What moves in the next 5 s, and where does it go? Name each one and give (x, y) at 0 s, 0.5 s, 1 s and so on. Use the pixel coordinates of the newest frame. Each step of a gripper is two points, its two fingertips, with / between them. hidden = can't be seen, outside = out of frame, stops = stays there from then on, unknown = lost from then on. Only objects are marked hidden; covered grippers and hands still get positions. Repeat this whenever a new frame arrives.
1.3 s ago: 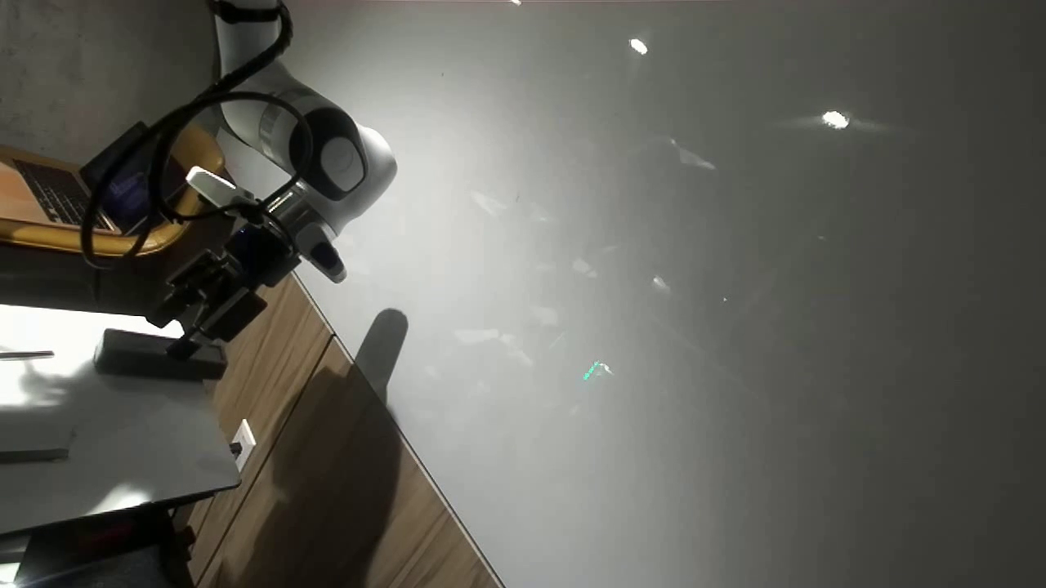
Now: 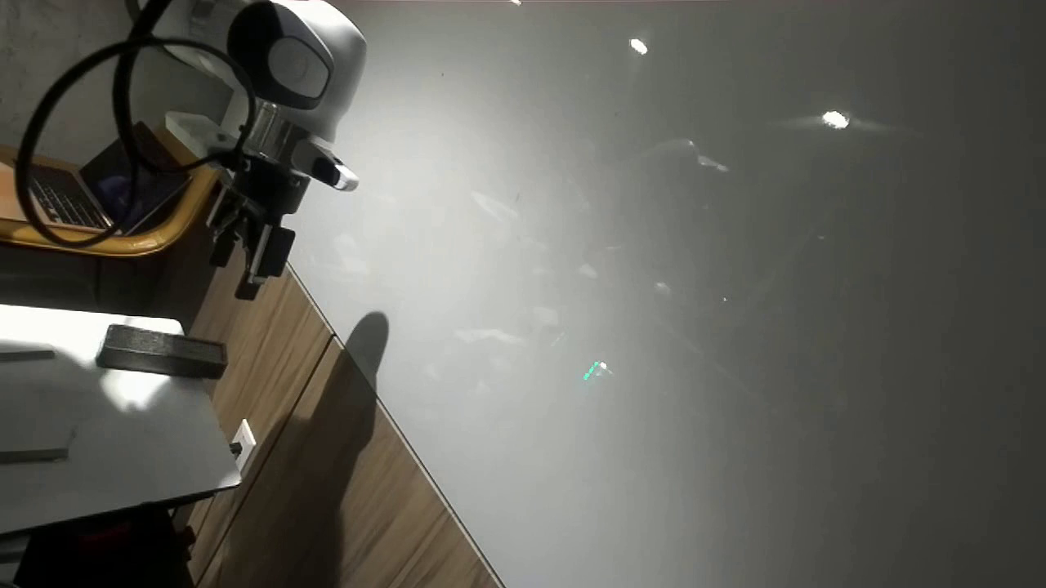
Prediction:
black whiteboard eraser: (162, 351) (162, 351) (162, 351) (162, 351) (162, 351) (172, 359) (196, 371) (173, 383) (168, 374) stops
gripper: (245, 298)/(217, 268) (212, 318)/(183, 287) (200, 331)/(176, 300) (177, 361)/(157, 328) (175, 371)/(157, 337) (182, 370)/(172, 350) (205, 380)/(195, 360) (187, 397)/(173, 375) (183, 385)/(166, 364) (184, 385)/(165, 362) (195, 383)/(163, 347)

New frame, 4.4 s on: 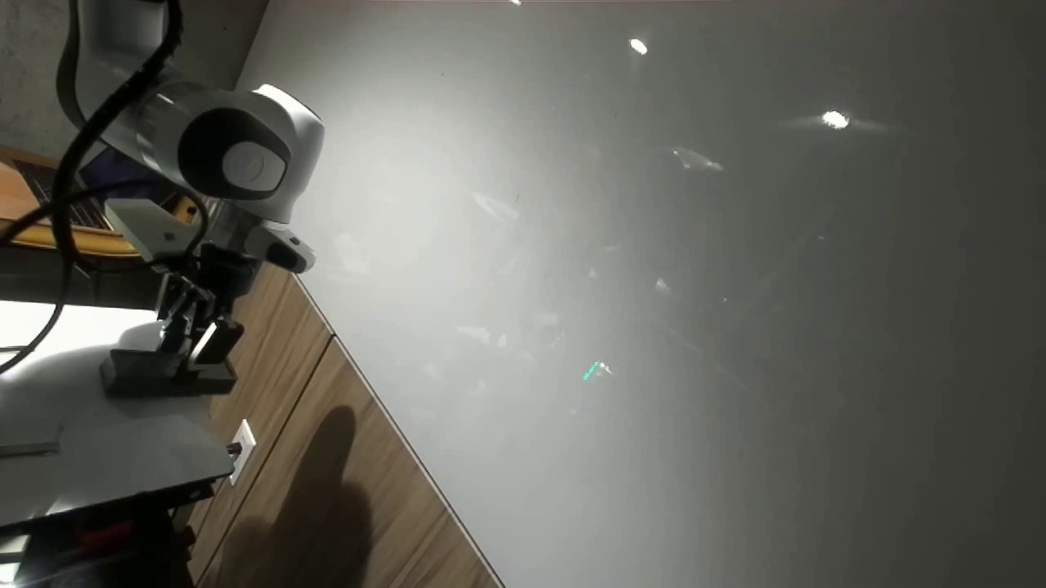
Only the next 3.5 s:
gripper: (183, 384)/(165, 363) (193, 385)/(162, 348) (215, 353)/(183, 319) (284, 261)/(245, 232) (333, 195)/(291, 166) stops

